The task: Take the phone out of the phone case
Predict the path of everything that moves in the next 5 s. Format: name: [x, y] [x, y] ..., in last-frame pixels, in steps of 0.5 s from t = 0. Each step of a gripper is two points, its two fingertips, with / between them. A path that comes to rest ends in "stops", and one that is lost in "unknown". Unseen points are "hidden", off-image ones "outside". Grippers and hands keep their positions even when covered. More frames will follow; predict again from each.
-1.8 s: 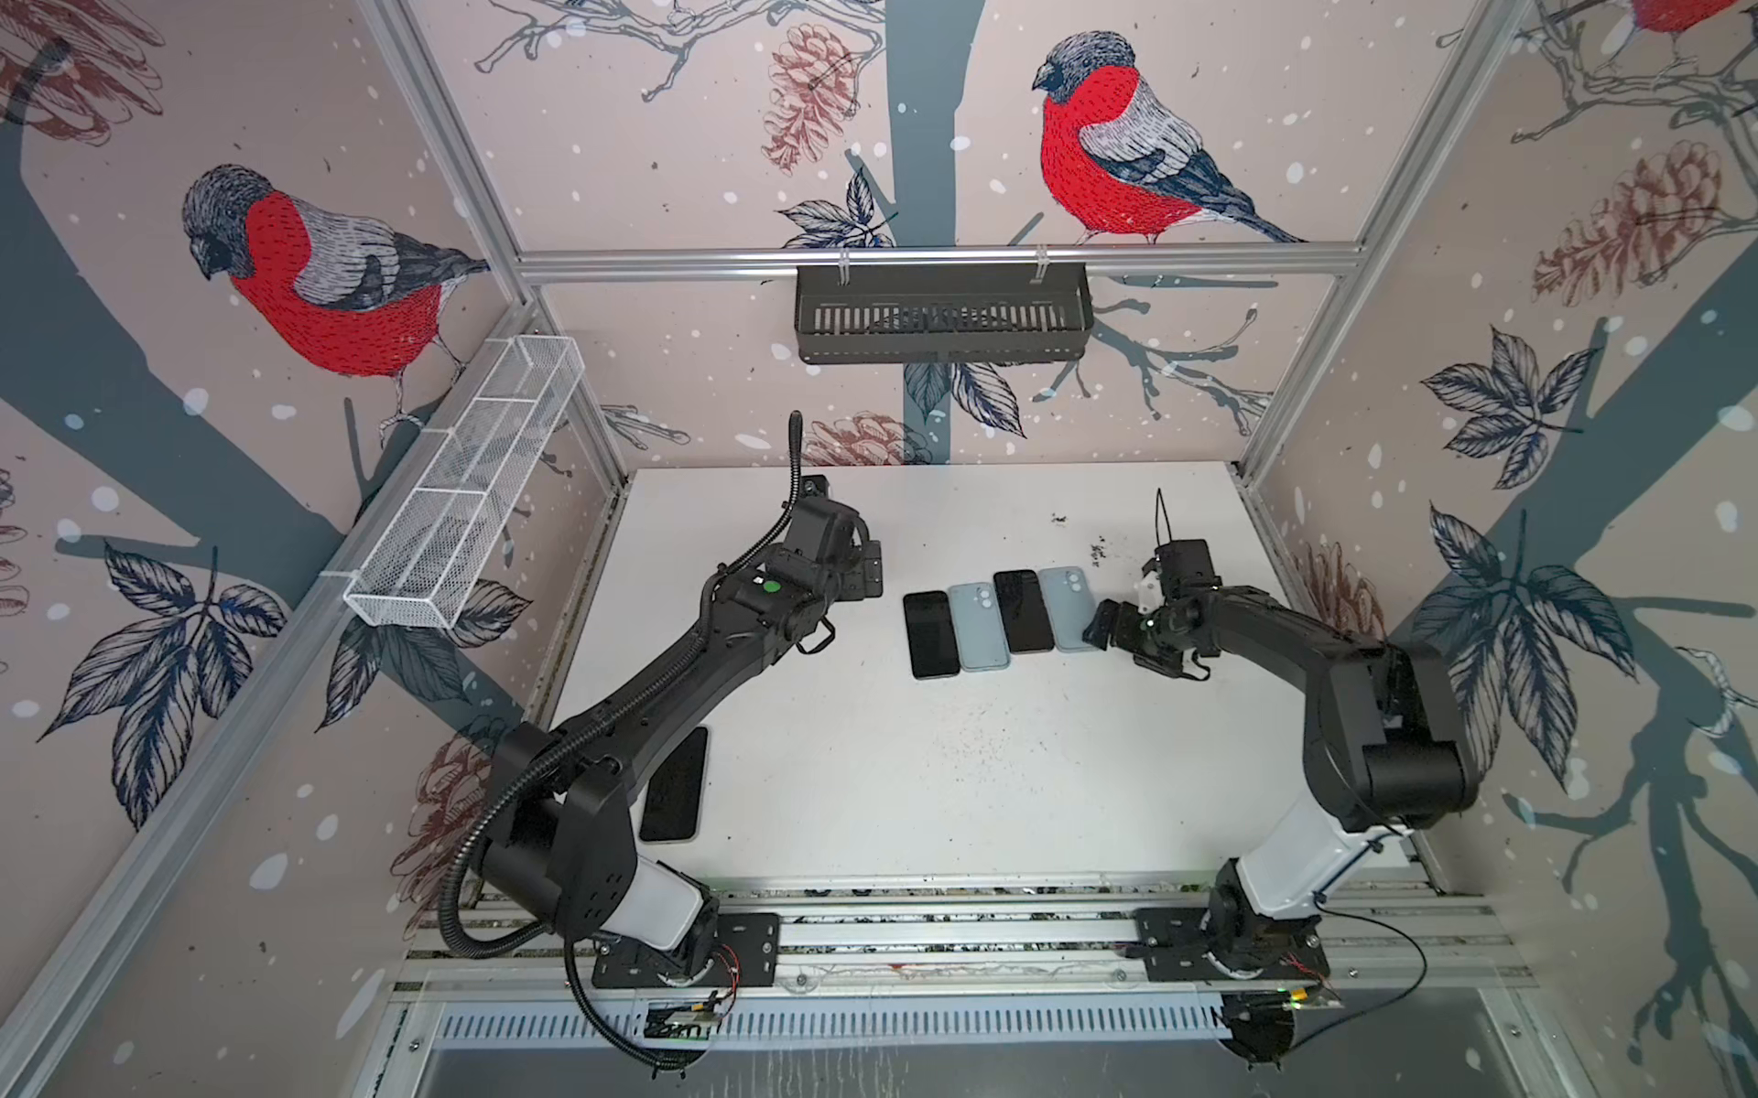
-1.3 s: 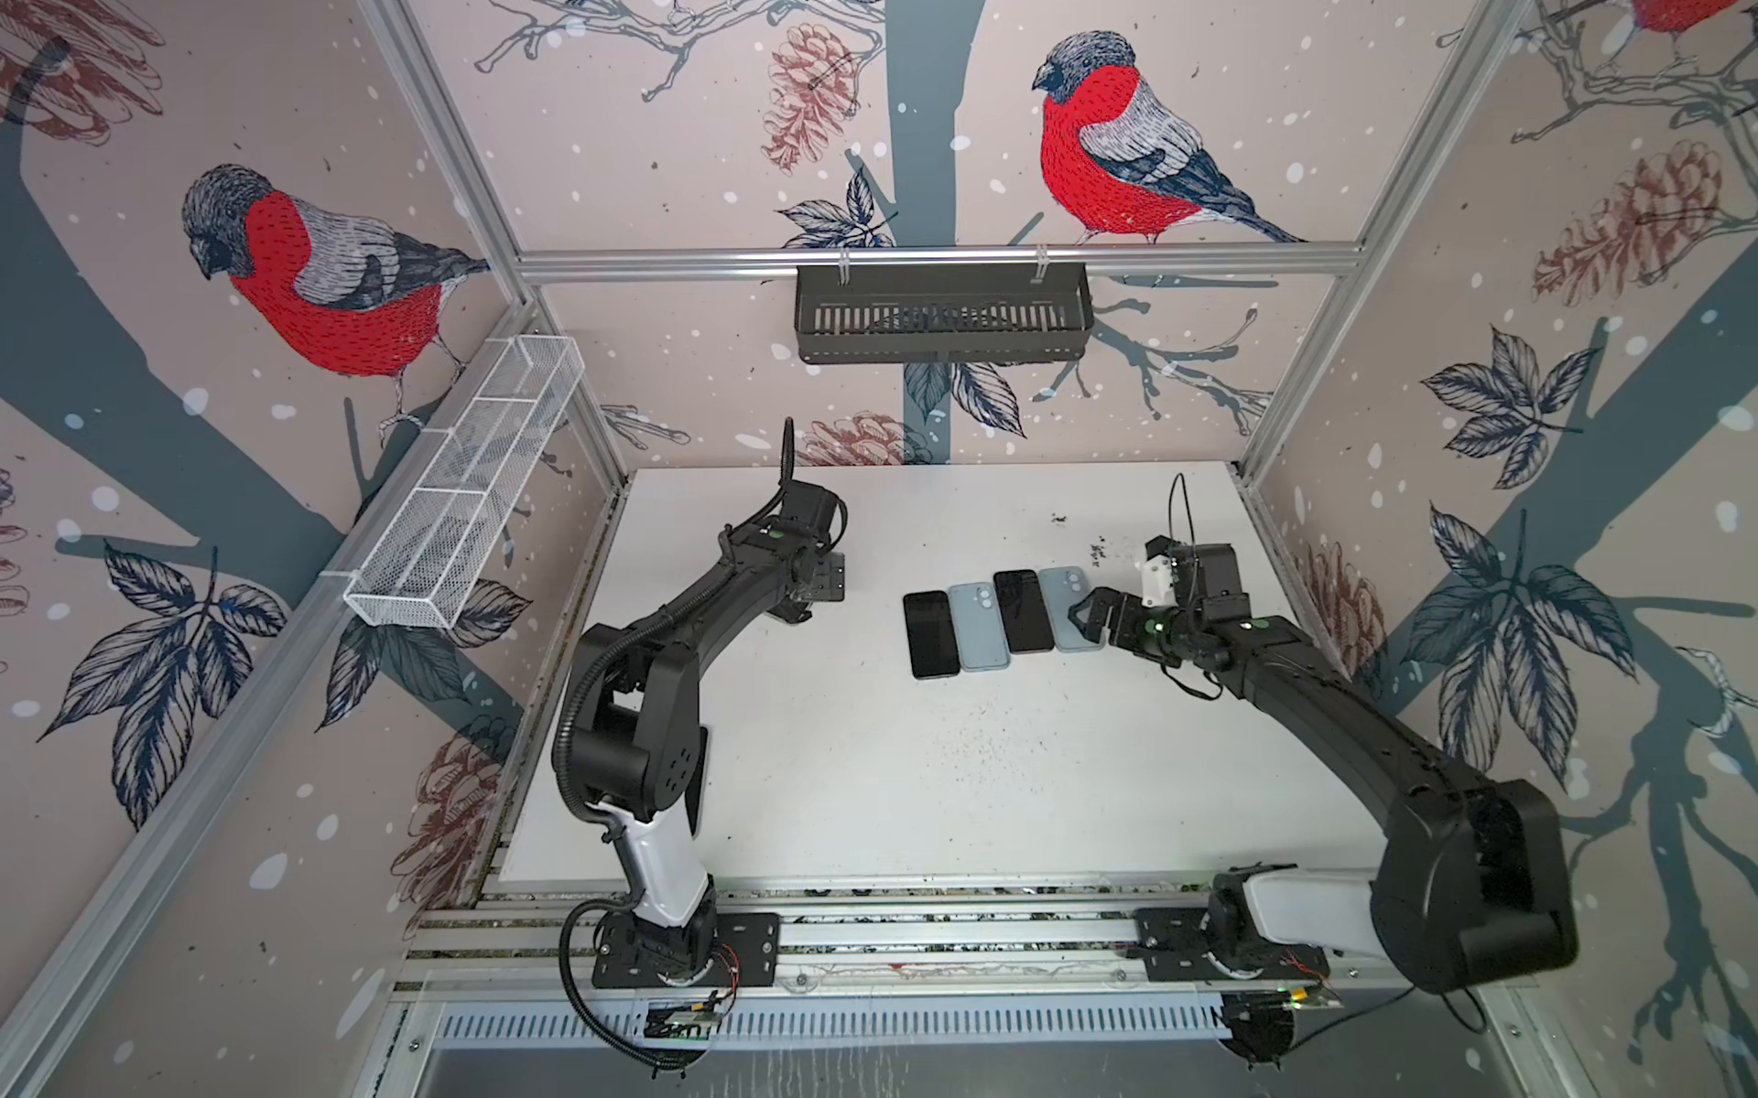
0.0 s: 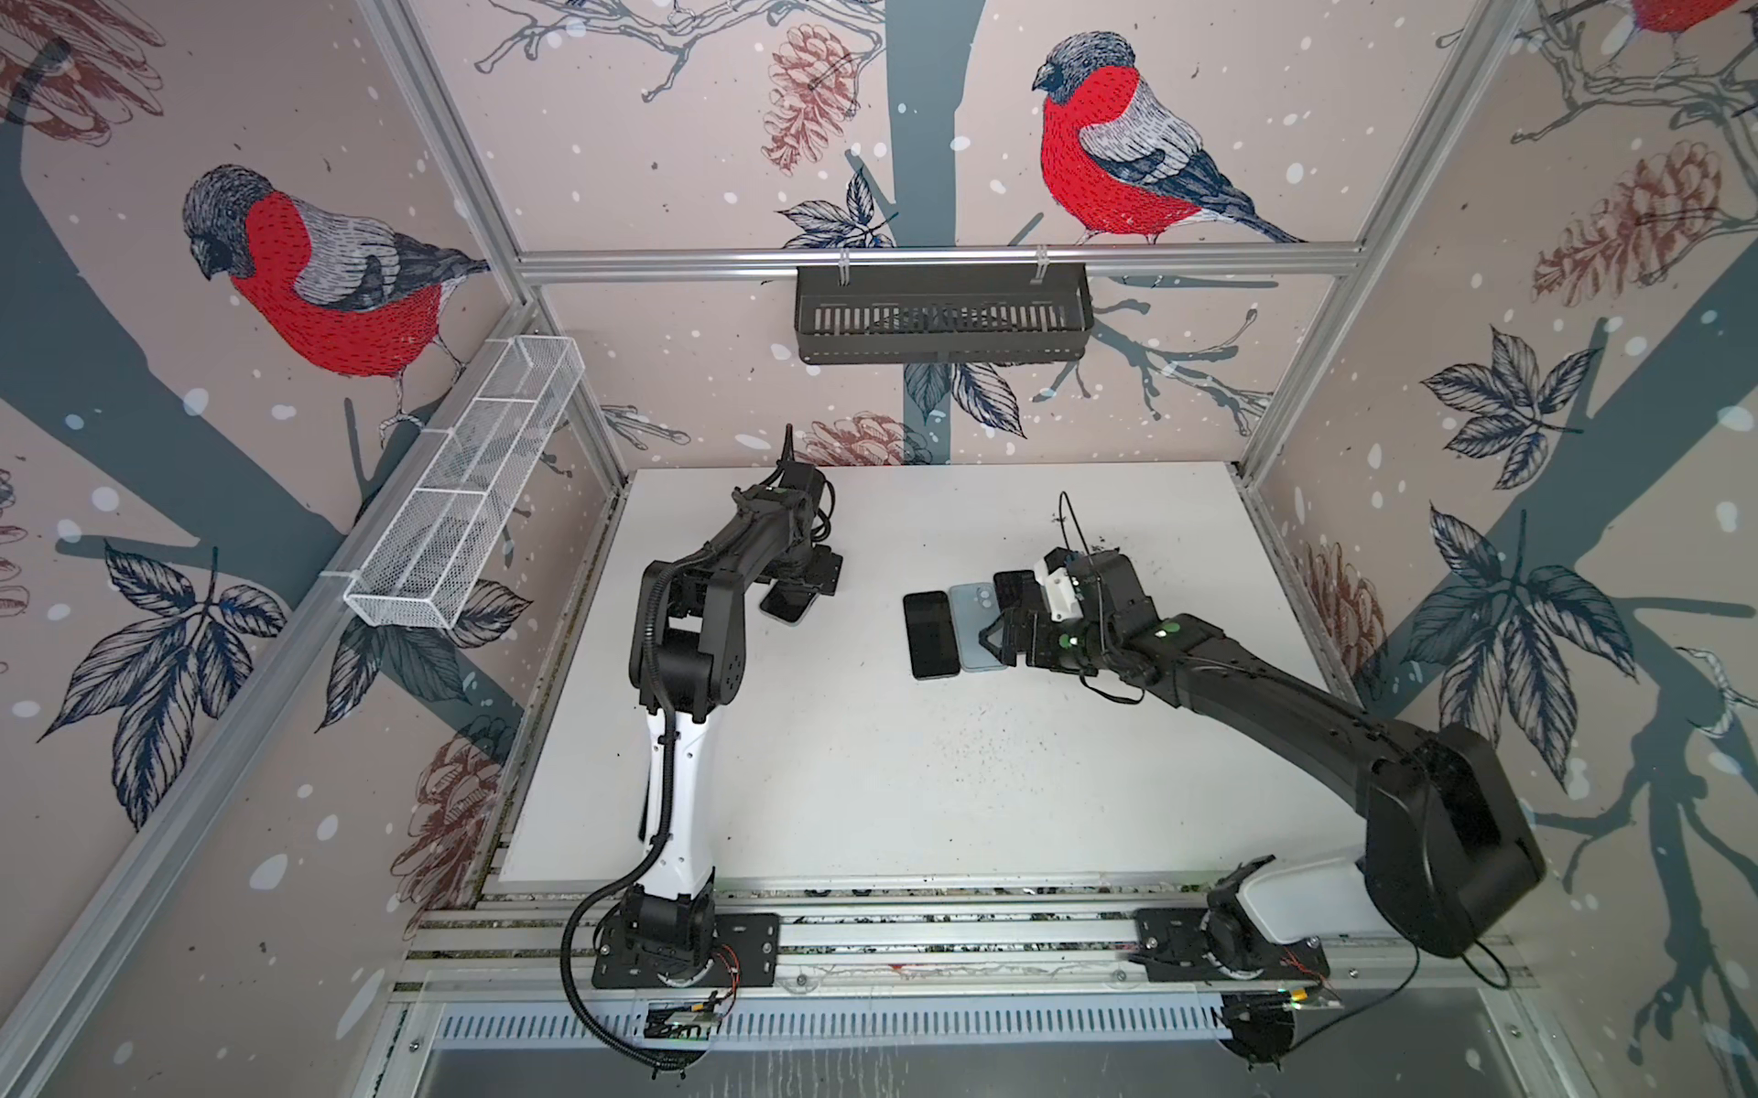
black phone: [791, 596] [791, 596] [793, 593] [794, 590] [797, 591] [802, 599] [824, 601] [838, 598] [852, 585] stops
light blue phone case: [791, 596] [791, 596] [793, 593] [794, 590] [797, 591] [802, 599] [824, 601] [838, 598] [852, 585] stops
robot's left gripper: [772, 579]/[826, 589] [773, 581]/[825, 590] [780, 576]/[829, 584] [782, 578]/[831, 584] [785, 576]/[828, 581] [788, 578]/[833, 577] [810, 587]/[853, 577] [821, 583]/[862, 569] [833, 568]/[872, 550] [843, 565]/[878, 546] [851, 568]/[886, 548]
robot's right gripper: [981, 639]/[1034, 647] [976, 635]/[1030, 643] [973, 632]/[1027, 639] [967, 631]/[1021, 638] [966, 633]/[1020, 640] [965, 636]/[1018, 644] [954, 635]/[1005, 643] [915, 627]/[962, 630] [877, 623]/[919, 624] [862, 608]/[894, 613] [870, 605]/[877, 607]

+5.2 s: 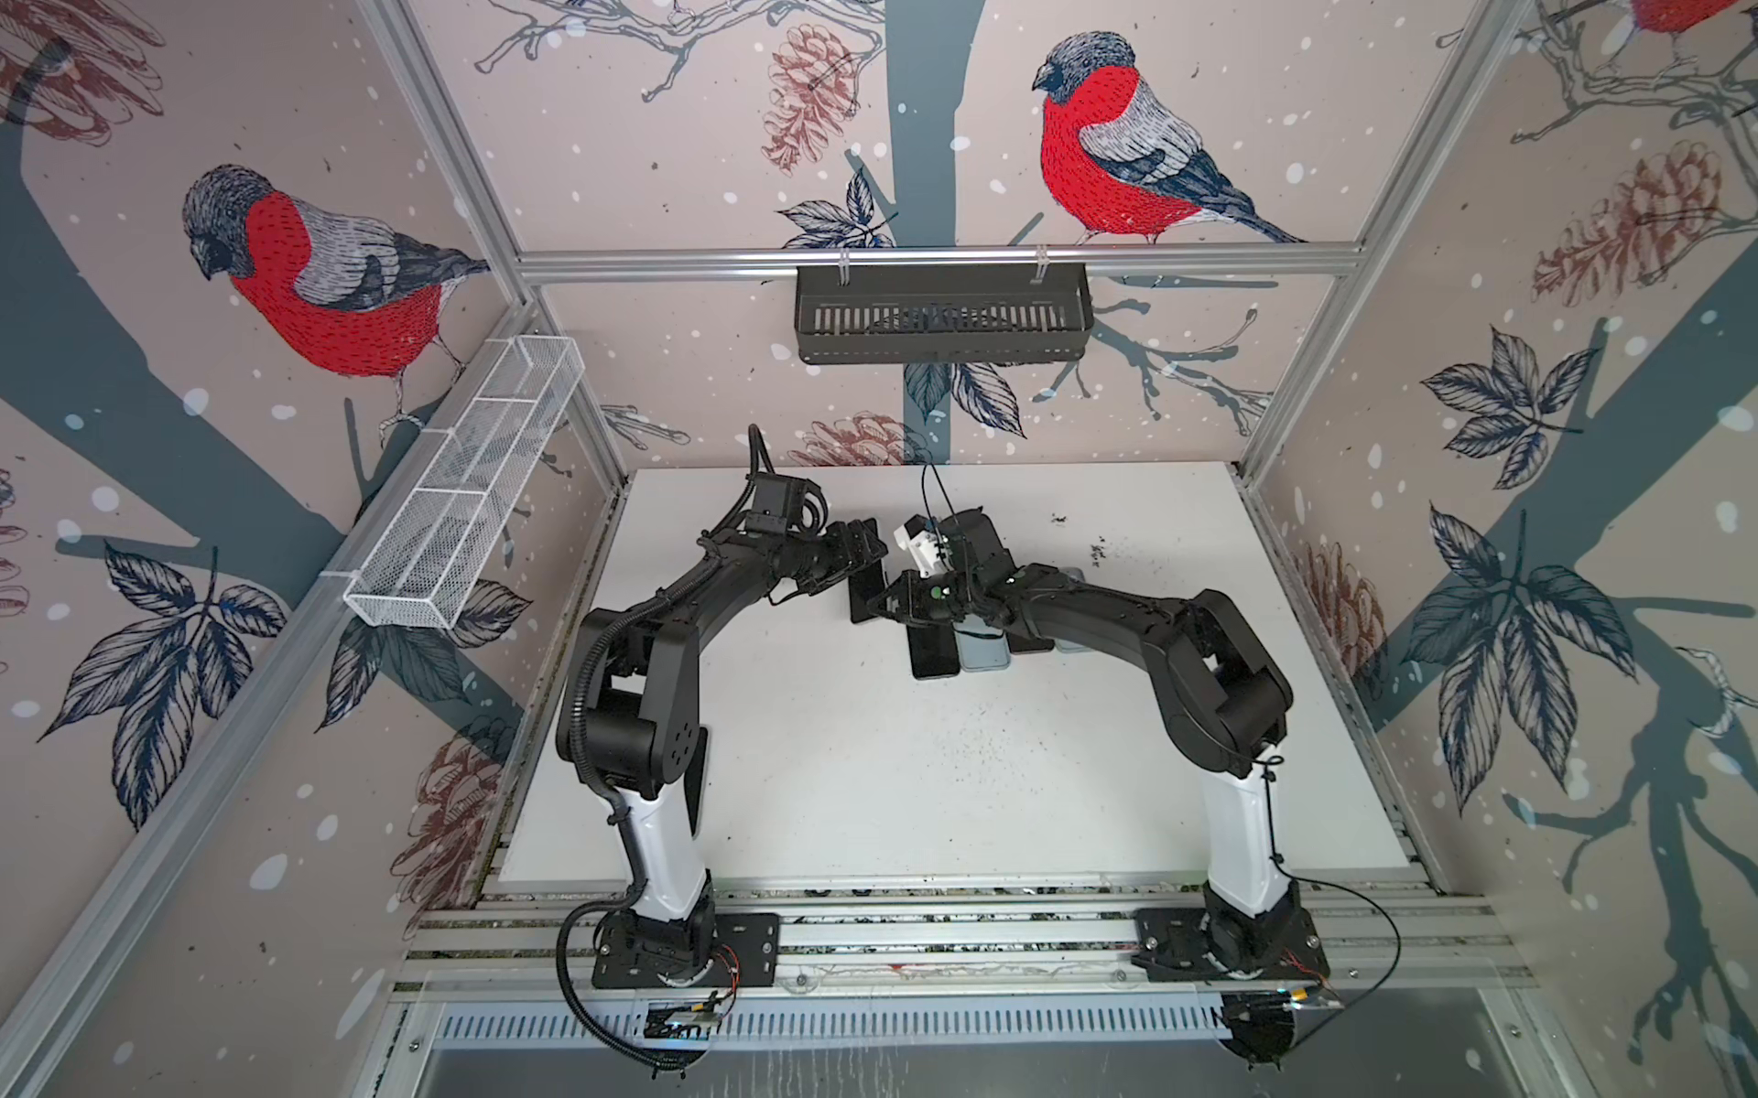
black phone: [865, 585] [920, 568] [975, 552] [1030, 535] [1028, 538] [1020, 548] [1010, 551] [1000, 550] [993, 548] [969, 494] [931, 414]
light blue phone case: [865, 585] [920, 568] [975, 552] [1030, 535] [1028, 538] [1020, 548] [1010, 551] [1000, 550] [993, 548] [969, 494] [931, 414]
robot's left gripper: [851, 570]/[886, 549] [858, 525]/[897, 502] [858, 471]/[897, 462] [873, 456]/[907, 461] [926, 476]/[945, 497] [963, 484]/[965, 512] [974, 478]/[976, 501] [976, 503]/[979, 515] [983, 512]/[983, 515] [948, 450]/[951, 452] [894, 393]/[896, 390]
robot's right gripper: [870, 606]/[872, 607] [904, 605]/[909, 605] [1004, 576]/[1008, 576] [1037, 584]/[1041, 580] [1033, 580]/[1036, 575] [1023, 594]/[1025, 588] [1010, 598]/[1013, 591] [1000, 595]/[1002, 589] [993, 598]/[995, 592] [1009, 571]/[1034, 537] [986, 508]/[988, 503]

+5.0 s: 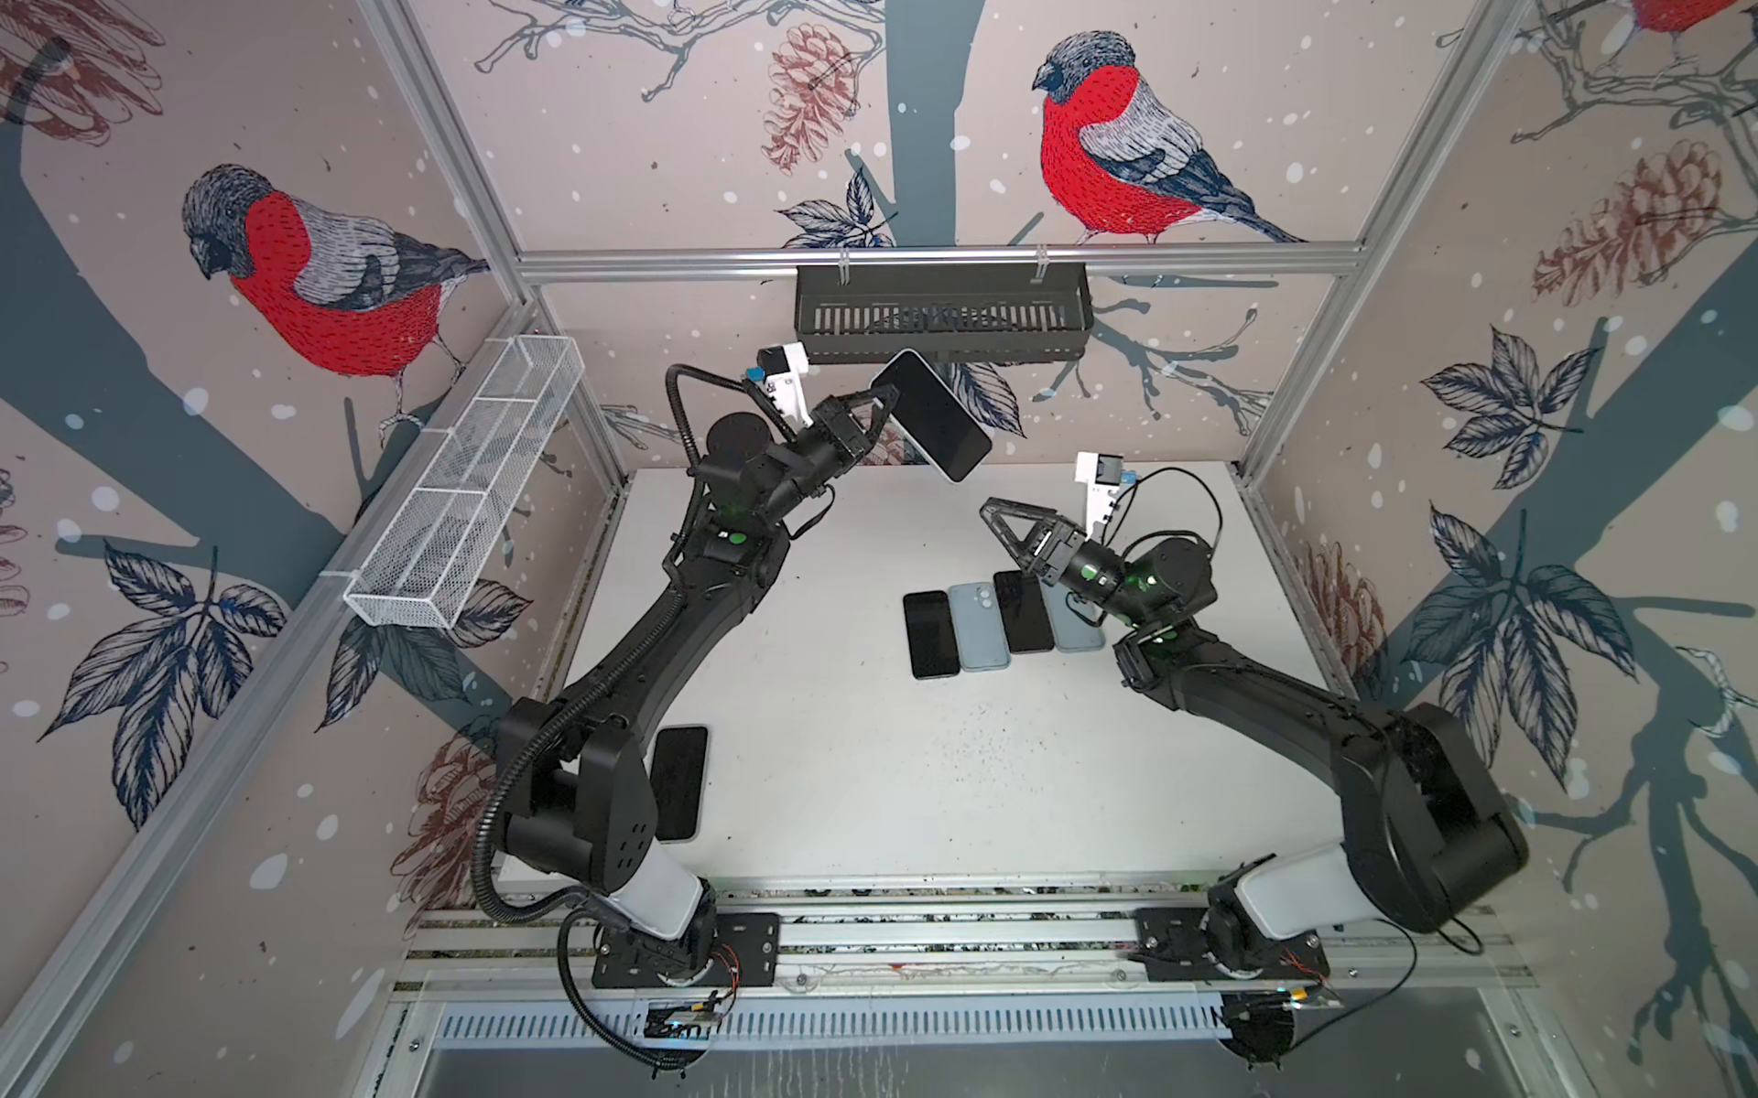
black phone: [931, 414] [934, 412] [936, 410] [938, 407] [954, 405] [954, 400] [945, 415] [944, 441] [955, 461] [960, 471] [963, 475]
light blue phone case: [931, 414] [934, 412] [936, 410] [938, 407] [954, 405] [954, 400] [945, 415] [944, 441] [955, 461] [960, 471] [963, 475]
robot's left gripper: [894, 393]/[896, 390] [889, 390]/[891, 387] [890, 390]/[892, 387] [894, 388]/[895, 385] [917, 379]/[919, 375] [930, 375]/[931, 371] [916, 357]/[919, 355] [935, 404]/[937, 407] [943, 424]/[945, 428] stops
robot's right gripper: [986, 508]/[988, 503] [974, 483]/[964, 480] [963, 479]/[955, 479] [958, 474]/[955, 474] [968, 480]/[967, 478] [975, 488]/[979, 483] [1043, 500]/[1068, 475] [1013, 514]/[1023, 487] [989, 532]/[992, 508] [982, 534]/[983, 521] [982, 537]/[983, 531]

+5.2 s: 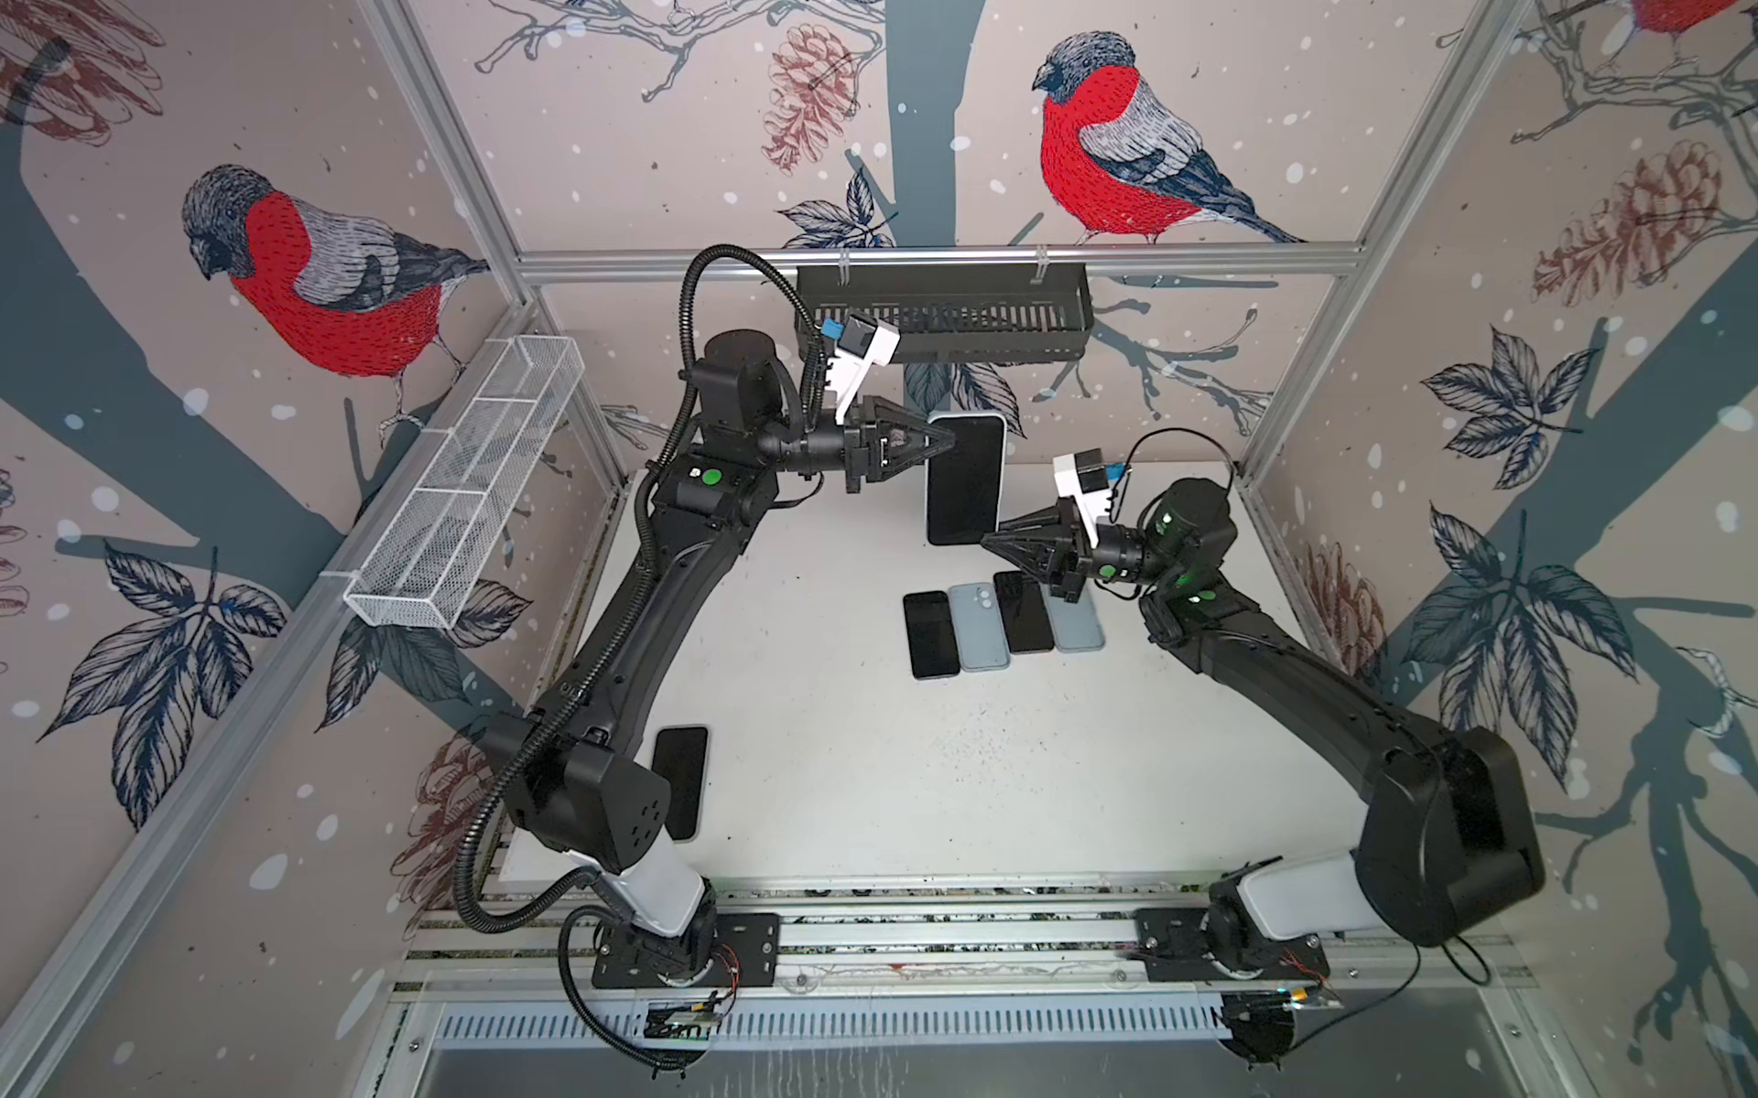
black phone: [964, 478] [960, 482] [962, 494] [958, 487] [918, 423] [909, 415] [910, 417] [916, 417] [926, 423] [931, 436] [926, 469]
light blue phone case: [964, 478] [960, 482] [962, 494] [958, 487] [918, 423] [909, 415] [910, 417] [916, 417] [926, 423] [931, 439] [926, 472]
robot's left gripper: [951, 433]/[952, 436] [962, 434]/[961, 437] [975, 439]/[975, 442] [984, 447]/[985, 448] [908, 356]/[909, 355] [884, 358]/[884, 354] [888, 365]/[888, 362] [893, 363]/[894, 360] [905, 369]/[905, 366] [909, 382]/[909, 379] [905, 424]/[910, 413]
robot's right gripper: [983, 541]/[983, 535] [966, 550]/[966, 542] [959, 552]/[958, 543] [961, 547]/[966, 517] [1006, 535]/[1037, 500] [971, 499]/[980, 492] [949, 498]/[953, 494] [946, 497]/[948, 495] [948, 494]/[951, 493] [955, 488]/[955, 489] [956, 510]/[956, 510]

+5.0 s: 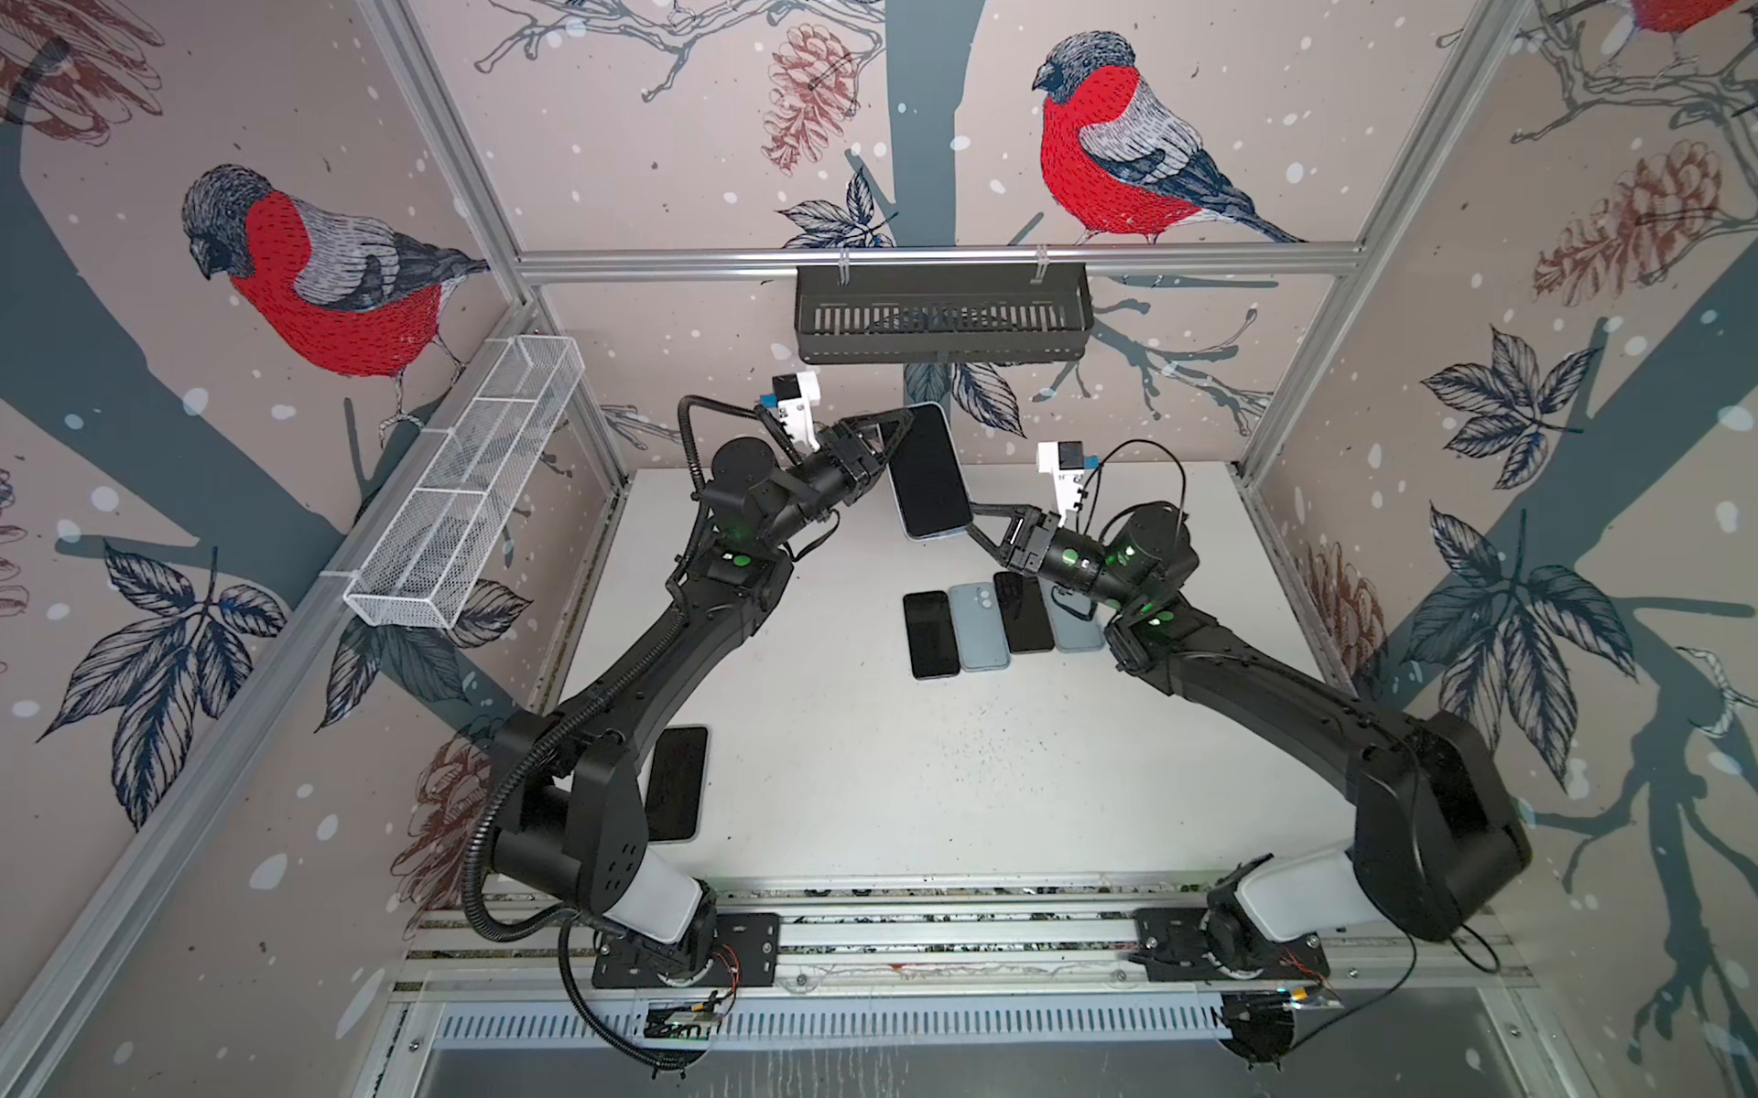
black phone: [926, 469] [946, 527] [965, 557] [975, 571] [978, 582] [978, 587] [975, 593] hidden hidden hidden [953, 769]
light blue phone case: [926, 472] [946, 531] [967, 563] [978, 579] [981, 587] [981, 590] [981, 596] [983, 600] [992, 614] [1010, 646] [1014, 704]
robot's left gripper: [905, 424]/[910, 413] [919, 484]/[936, 460] [916, 515]/[946, 489] [969, 528]/[1016, 544] [976, 575]/[1022, 611] [971, 576]/[1011, 608] [970, 583]/[998, 607] [975, 602]/[984, 610] [968, 605]/[973, 609] [959, 668]/[965, 673] [945, 753]/[949, 759]
robot's right gripper: [956, 510]/[956, 510] [976, 561]/[976, 562] [993, 589]/[994, 591] [1004, 599]/[1004, 600] [1005, 600]/[1006, 602] [1003, 605]/[1004, 607] [999, 609]/[1000, 611] [996, 611]/[997, 613] [1004, 636]/[1006, 638] [1036, 663]/[1037, 666] [1051, 732]/[1053, 735]

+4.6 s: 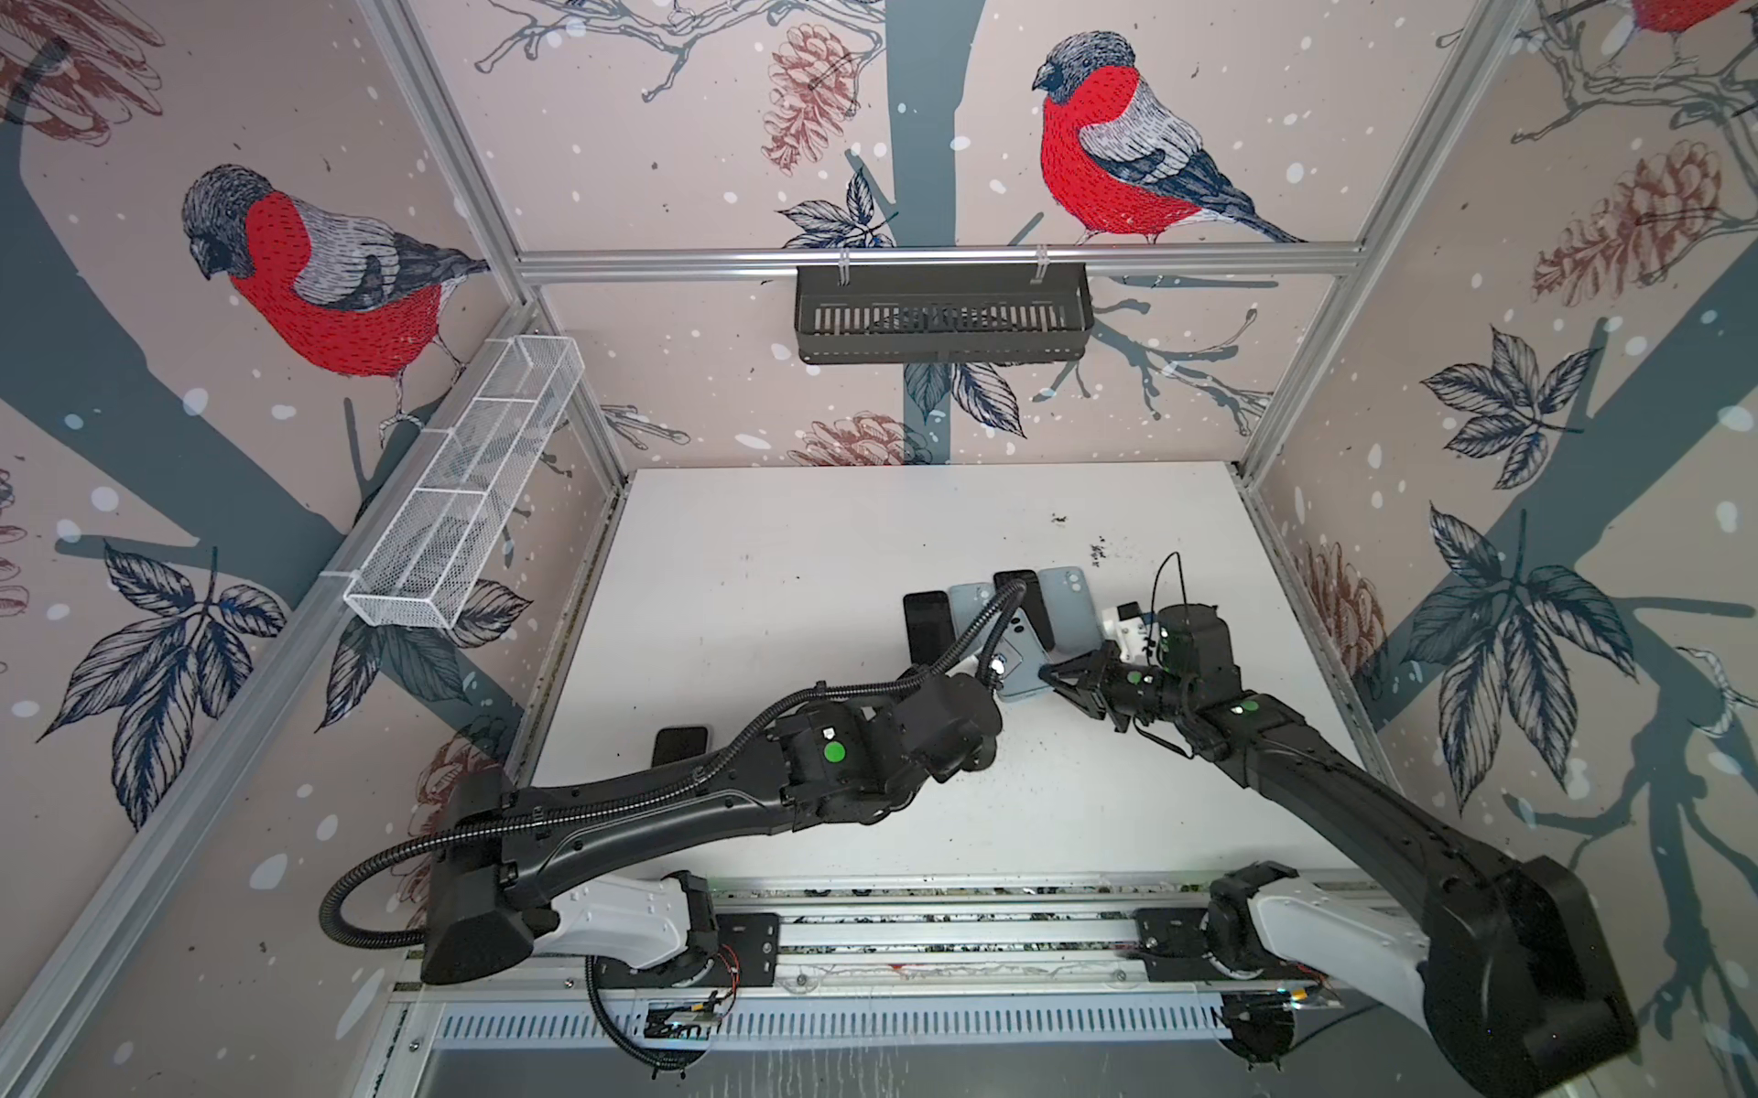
light blue phone case: [1014, 653] [1014, 716] [1022, 749] [1022, 742] [1019, 736] [1012, 729] stops
robot's left gripper: [955, 685]/[960, 690] [947, 762]/[951, 768] [949, 766]/[952, 772] [949, 772]/[954, 782] [940, 762]/[958, 806] [937, 741]/[978, 802] [832, 768]/[896, 775] [861, 779]/[904, 777] [898, 765]/[933, 764] [922, 752]/[951, 752] [879, 756]/[939, 755]
robot's right gripper: [1042, 673]/[1043, 676] [1052, 741]/[1053, 743] [1057, 773]/[1058, 776] [1056, 769]/[1057, 772] [1049, 765]/[1050, 769] [1043, 755]/[1045, 759] [1033, 753]/[1036, 758] [1023, 759]/[1029, 768] [1010, 749]/[1030, 776] [1009, 737]/[1040, 775] [1010, 729]/[1053, 770]

